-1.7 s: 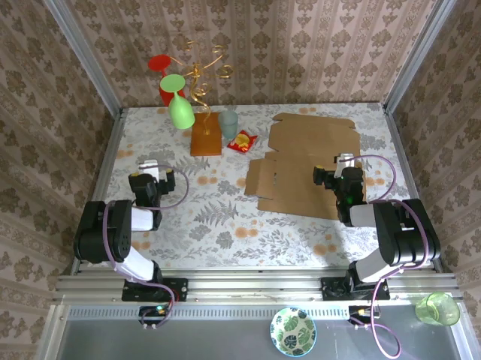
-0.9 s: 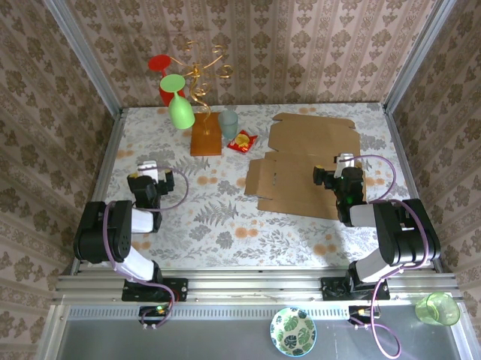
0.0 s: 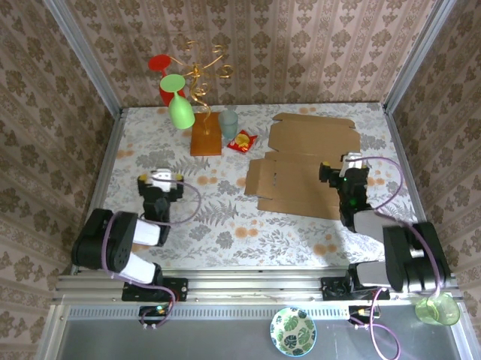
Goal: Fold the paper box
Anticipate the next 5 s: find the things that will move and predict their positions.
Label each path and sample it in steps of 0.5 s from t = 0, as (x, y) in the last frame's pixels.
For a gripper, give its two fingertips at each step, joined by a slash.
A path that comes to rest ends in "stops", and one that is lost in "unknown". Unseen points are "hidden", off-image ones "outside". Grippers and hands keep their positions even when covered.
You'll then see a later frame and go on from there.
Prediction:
brown cardboard box: (308, 166) (308, 166) (308, 166) (308, 165) (310, 160) (311, 155) (313, 151) (320, 139) (328, 126) (315, 137) (295, 158)
robot's left gripper: (147, 174)/(175, 175) (153, 138)/(168, 127) (245, 190)/(252, 181) (255, 195)/(260, 186) (259, 188)/(259, 188) (263, 166)/(263, 166) (263, 168)/(263, 168) (257, 168)/(259, 164) (212, 138)/(218, 129) (205, 143)/(212, 135) (219, 121)/(226, 111)
robot's right gripper: (327, 162)/(354, 165) (354, 114)/(370, 126) (316, 167)/(326, 178) (312, 173)/(321, 186) (314, 176)/(320, 189) (313, 200)/(317, 219) (313, 186)/(313, 202) (311, 173)/(311, 173) (332, 111)/(332, 111) (317, 93)/(317, 93) (300, 116)/(300, 116)

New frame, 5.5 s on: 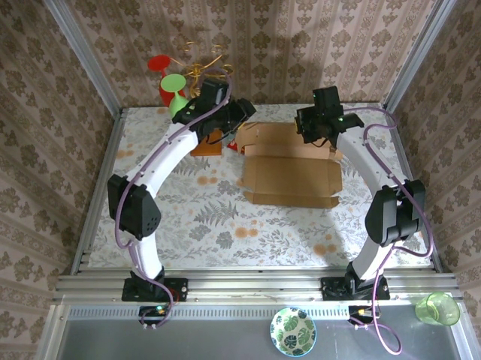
brown cardboard box: (291, 164) (288, 166) (290, 166) (294, 167) (294, 169) (290, 169) (285, 179) (283, 190) (283, 181) stops
robot's left gripper: (244, 121)/(253, 112) (251, 127)/(259, 118) (251, 129)/(259, 121) (202, 148)/(205, 144) (235, 158)/(238, 153) (248, 156)/(250, 151) (239, 173)/(242, 167) (211, 163)/(217, 152) (213, 150)/(222, 137) (261, 143)/(269, 127) (262, 137)/(263, 134)
robot's right gripper: (296, 123)/(296, 124) (294, 126)/(294, 126) (292, 126)/(292, 126) (307, 125)/(307, 125) (308, 125)/(308, 125) (307, 124)/(307, 125) (298, 134)/(298, 134) (293, 133)/(293, 133) (289, 134)/(289, 134) (285, 138)/(285, 138) (283, 138)/(283, 138)

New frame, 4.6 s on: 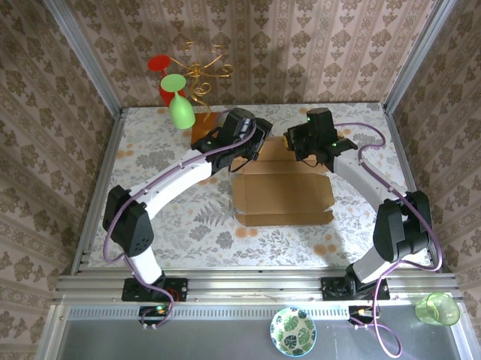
robot's left gripper: (261, 144)/(269, 129) (260, 139)/(260, 139) (253, 140)/(253, 140) (249, 139)/(253, 128) (250, 137)/(256, 127) (255, 142)/(260, 134) (258, 140)/(259, 140) (256, 142)/(256, 142) stops

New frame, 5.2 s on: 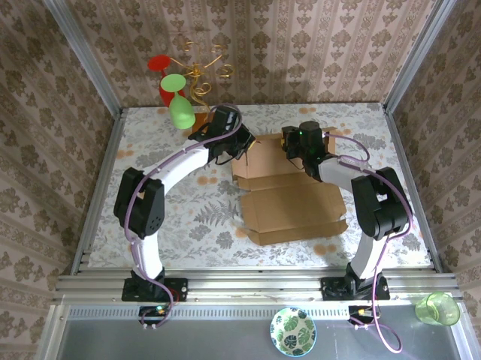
brown cardboard box: (289, 185) (290, 182) (291, 179) (293, 177) (297, 176) stops
robot's left gripper: (253, 141)/(254, 141) (245, 143)/(253, 134) (217, 159)/(221, 157) (227, 161)/(234, 161) (244, 163)/(251, 165) (247, 165)/(256, 169) (242, 164)/(254, 169) (242, 163)/(253, 167) (248, 164)/(255, 168) (251, 168)/(260, 172) (247, 164)/(258, 169)

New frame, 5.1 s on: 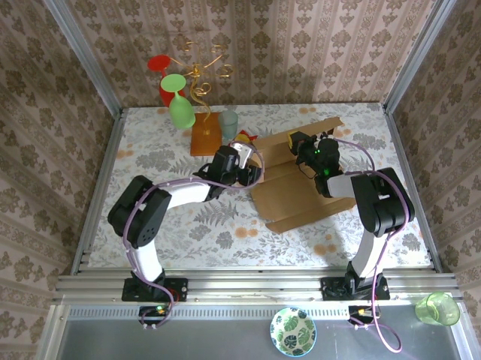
brown cardboard box: (298, 175) (296, 173) (294, 172) (293, 170) (291, 169) (290, 169) (288, 169) (273, 172) (266, 178) stops
robot's left gripper: (248, 164)/(259, 169) (248, 161)/(259, 166) (247, 158)/(256, 161) (249, 157)/(249, 157) (244, 154)/(248, 155) (242, 151)/(249, 152) (244, 150)/(245, 151) (225, 148)/(226, 149) (220, 154)/(221, 154) stops
robot's right gripper: (289, 134)/(289, 134) (286, 135)/(286, 135) (286, 134)/(286, 134) (286, 133)/(286, 133) (283, 132)/(283, 132) (282, 132)/(282, 132) (283, 131)/(283, 132) (311, 116)/(311, 132) (304, 127)/(303, 145) (309, 128)/(308, 144) (308, 130)/(309, 141)

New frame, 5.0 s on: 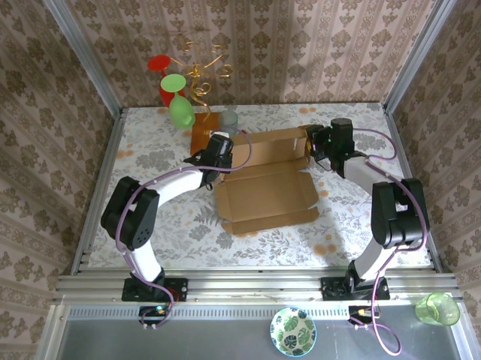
robot's left gripper: (220, 157)/(221, 157) (219, 157)/(220, 157) (215, 149)/(216, 149) stops
robot's right gripper: (307, 131)/(308, 141) (302, 137)/(306, 147) (305, 145)/(312, 158) (302, 158)/(310, 171) (300, 154)/(307, 166) (291, 150)/(298, 162) (301, 142)/(307, 153) (332, 131)/(336, 139) (313, 134)/(315, 139) (302, 139)/(306, 144) (296, 141)/(305, 143)

